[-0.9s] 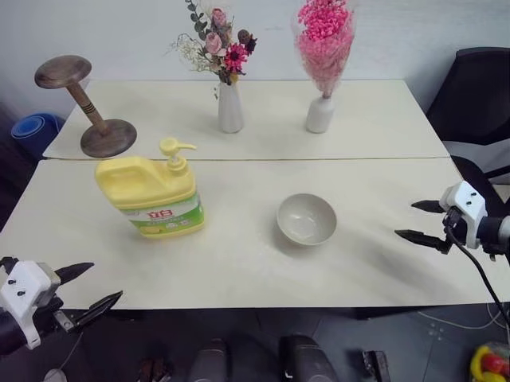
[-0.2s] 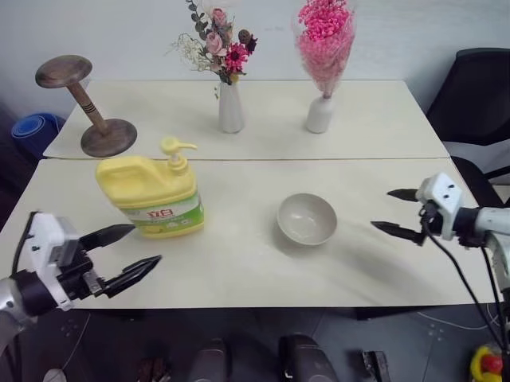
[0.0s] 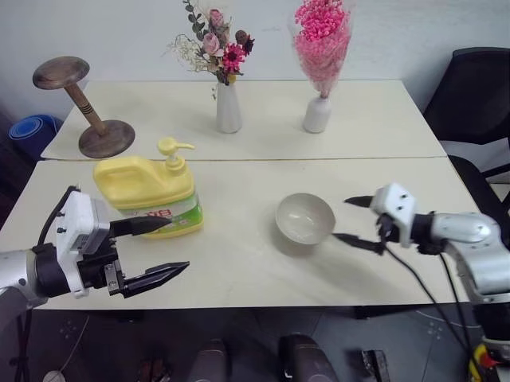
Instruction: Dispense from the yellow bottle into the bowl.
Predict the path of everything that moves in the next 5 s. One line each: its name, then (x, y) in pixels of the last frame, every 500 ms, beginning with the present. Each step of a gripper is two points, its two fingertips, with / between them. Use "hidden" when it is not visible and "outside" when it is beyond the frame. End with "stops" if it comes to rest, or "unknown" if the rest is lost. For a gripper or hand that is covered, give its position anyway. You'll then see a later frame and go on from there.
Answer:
light grey bowl: (306, 220) (306, 219) (303, 215) (284, 199) (235, 168) (214, 156) (198, 149) (196, 149) (193, 148) stops
yellow bottle pump head: (173, 147) (173, 147) (173, 147) (172, 147) (164, 147) (152, 149) (152, 149) (152, 149) (150, 150) stops
left gripper: (172, 220)/(190, 263) (182, 226)/(194, 272) (179, 213)/(193, 258) (157, 163)/(173, 201) (121, 112)/(126, 120) (154, 125)/(157, 129) (158, 135)/(160, 139) (160, 134)/(161, 138) (158, 125)/(159, 129) (155, 128)/(157, 131) (153, 132)/(155, 136)
right gripper: (343, 201)/(331, 234) (296, 228)/(291, 252) (290, 231)/(288, 239) (282, 221)/(279, 229) (245, 192)/(244, 201) (231, 179)/(232, 190) (219, 172)/(221, 183) (217, 171)/(219, 182) stops

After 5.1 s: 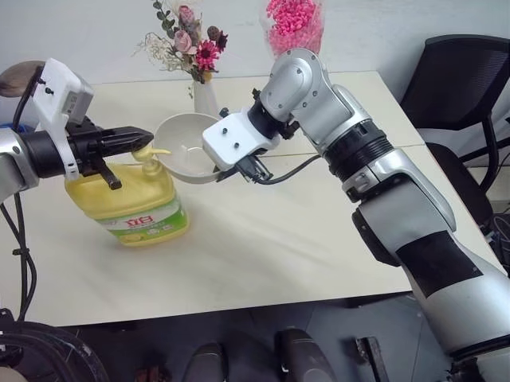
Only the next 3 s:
light grey bowl: (189, 148) (187, 150) (185, 151) (186, 149) (235, 162) (319, 191) (329, 190)
yellow bottle pump head: (147, 152) (145, 153) (142, 154) (142, 154) (148, 152) (151, 152) (161, 150)
left gripper: (152, 133)/(155, 137) (146, 134)/(149, 138) (142, 134)/(144, 139) (142, 123)/(149, 131) (131, 128)/(144, 153) (140, 217)/(155, 262) (115, 205)/(136, 246)
right gripper: (213, 171)/(215, 181) (211, 173)/(214, 183) (210, 174)/(212, 184) (211, 173)/(214, 183) (251, 184)/(252, 193) (324, 206)/(321, 217) (347, 182)/(342, 209)

